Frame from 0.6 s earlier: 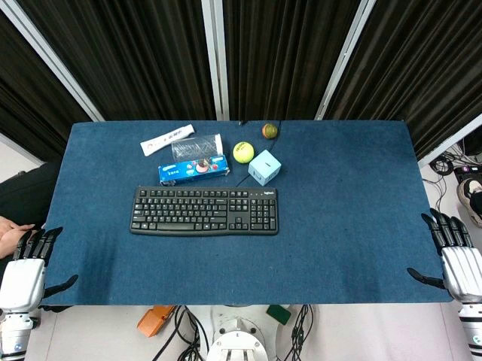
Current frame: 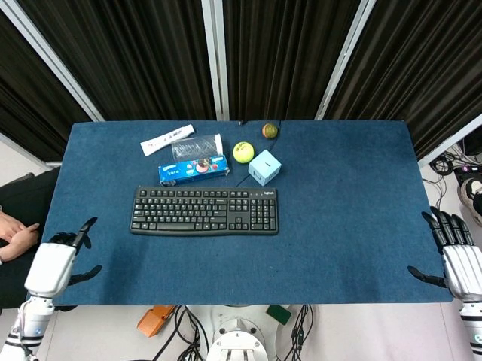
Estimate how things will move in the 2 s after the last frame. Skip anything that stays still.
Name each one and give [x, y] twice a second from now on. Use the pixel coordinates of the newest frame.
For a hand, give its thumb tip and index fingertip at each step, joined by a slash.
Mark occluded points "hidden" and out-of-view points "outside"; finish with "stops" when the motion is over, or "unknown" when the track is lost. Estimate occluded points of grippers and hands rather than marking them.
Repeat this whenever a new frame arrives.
left robot hand: [102, 266]/[96, 217] [136, 247]/[148, 221] [156, 243]/[171, 226] [150, 243]/[164, 223] [125, 232]/[130, 202]

